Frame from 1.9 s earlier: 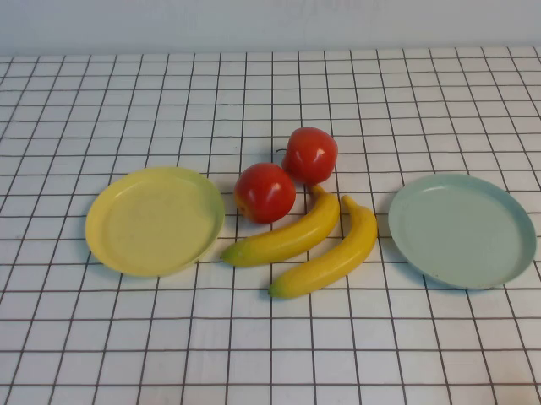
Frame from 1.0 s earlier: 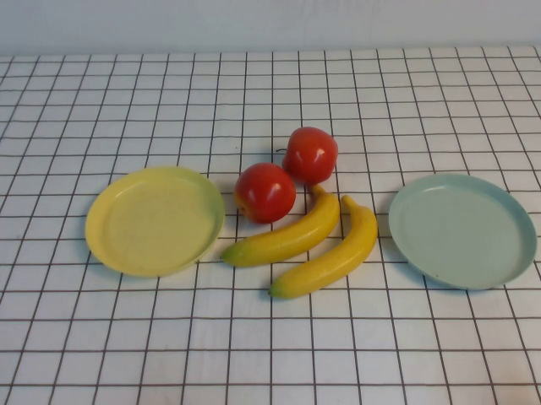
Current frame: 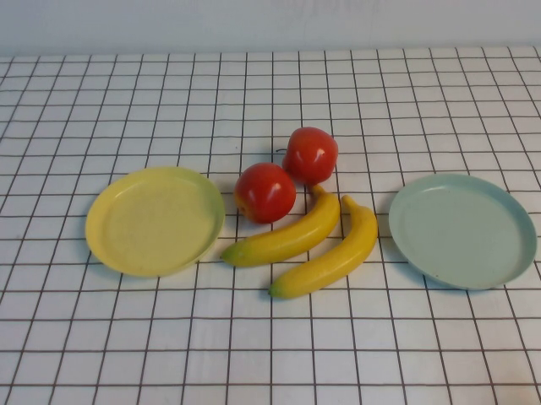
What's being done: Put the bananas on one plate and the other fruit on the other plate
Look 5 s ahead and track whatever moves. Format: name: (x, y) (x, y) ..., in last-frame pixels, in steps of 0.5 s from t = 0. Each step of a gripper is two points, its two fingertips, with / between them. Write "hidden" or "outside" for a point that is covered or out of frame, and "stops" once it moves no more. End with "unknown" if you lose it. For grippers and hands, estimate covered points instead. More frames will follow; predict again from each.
red apple: (265, 193) (265, 193) (265, 193) (265, 193) (266, 192) (263, 185) (211, 179) (162, 182) (133, 189) (127, 195) (153, 200)
robot's left gripper: outside outside (63, 224)/(65, 225) (181, 163)/(234, 188) (242, 170)/(284, 196) (251, 169)/(290, 194) (214, 111)/(255, 138) (89, 198)/(137, 212) (78, 184)/(128, 196) (92, 184)/(145, 195) (103, 159)/(158, 173)

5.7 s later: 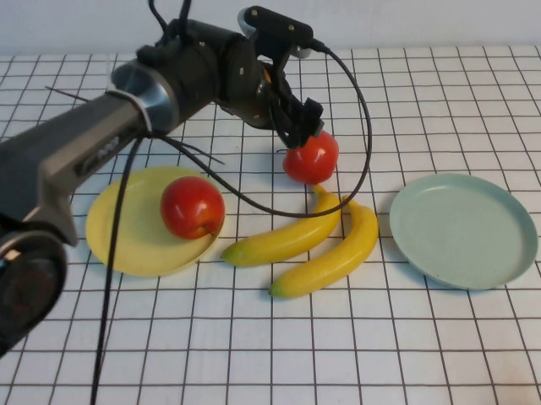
red apple: (193, 208) (193, 208) (194, 209) (193, 209) (193, 209) (195, 206) (199, 200) stops
red apple: (310, 156) (309, 156) (305, 159) (239, 138) (146, 150) (120, 202) (118, 220) (120, 228) stops
robot's left gripper: (265, 106)/(309, 127) (296, 135)/(337, 150) (301, 138)/(336, 151) (240, 96)/(277, 119) (121, 145)/(163, 156) (116, 189)/(161, 199) (96, 145)/(148, 160) (43, 199)/(44, 199) outside outside (9, 390)/(9, 390)

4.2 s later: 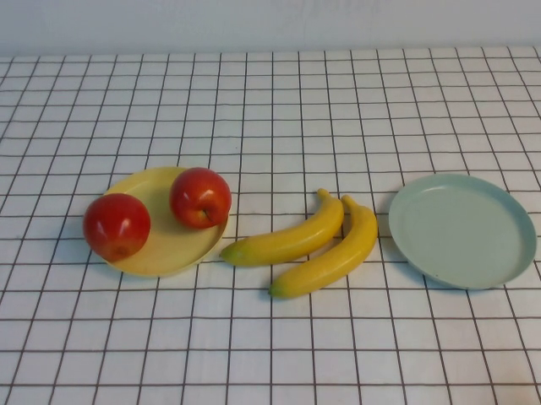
yellow banana: (331, 258) (331, 258) (331, 258) (331, 258) (331, 258) (331, 258) (331, 258) (331, 258) (334, 260) (360, 255) (420, 239)
yellow banana: (291, 238) (291, 238) (291, 238) (291, 238) (291, 238) (291, 238) (291, 238) (291, 238) (289, 239) (282, 245) (271, 255)
robot's left gripper: outside outside (9, 390)/(9, 390) stops
robot's right gripper: outside outside outside outside outside outside (511, 225)/(511, 225) (382, 229)/(388, 228) (336, 234)/(379, 240) (336, 253)/(368, 258) (418, 174)/(448, 169)

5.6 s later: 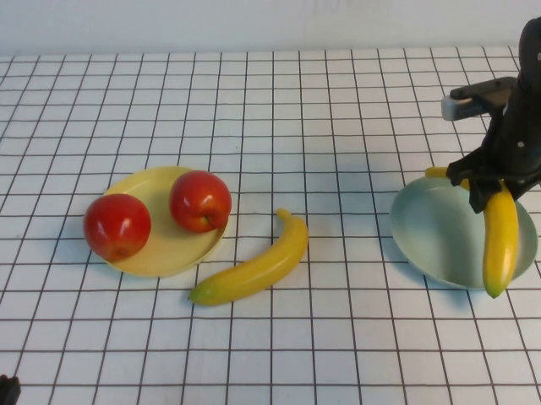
red apple: (200, 202) (200, 202) (200, 202) (199, 201) (197, 201) (196, 201) (194, 202) (190, 204) (188, 205) (176, 207) (164, 200)
red apple: (117, 227) (117, 227) (117, 227) (116, 227) (114, 225) (113, 225) (111, 226) (107, 227) (105, 228) (101, 229) (90, 226)
yellow banana: (491, 220) (487, 222) (483, 224) (479, 226) (478, 226) (478, 226) (478, 226) (478, 226) (478, 226) hidden (478, 226)
yellow banana: (258, 267) (255, 267) (251, 266) (243, 264) (218, 257) (216, 258) (219, 259) (221, 261) (222, 262) (231, 270) (256, 251)
yellow plate: (160, 221) (159, 221) (159, 221) (158, 221) (156, 219) (155, 220) (153, 221) (149, 222) (147, 223) (142, 225) (139, 226)
robot's right gripper: (477, 206)/(502, 200) (459, 209)/(494, 204) (319, 221)/(356, 220) (259, 244)/(295, 249) (234, 231)/(269, 237) (227, 232)/(263, 237) (235, 236)/(259, 239) (234, 243)/(266, 246) (230, 238)/(262, 243) (231, 251)/(263, 253) (250, 223)/(277, 219)

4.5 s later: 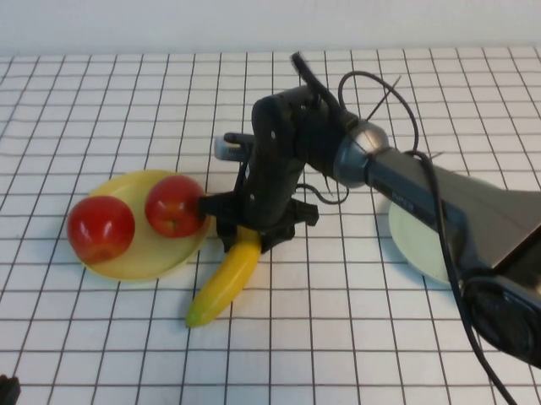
red apple: (176, 207) (164, 200) (155, 197) (164, 193) (170, 190) stops
yellow banana: (231, 270) (256, 251) (358, 215) (423, 231) (448, 238) stops
robot's right gripper: (231, 251)/(263, 253) (250, 223)/(277, 219) (345, 184)/(372, 178) (430, 205)/(457, 196) (430, 208)/(460, 198) (488, 145)/(488, 145) outside outside outside outside outside

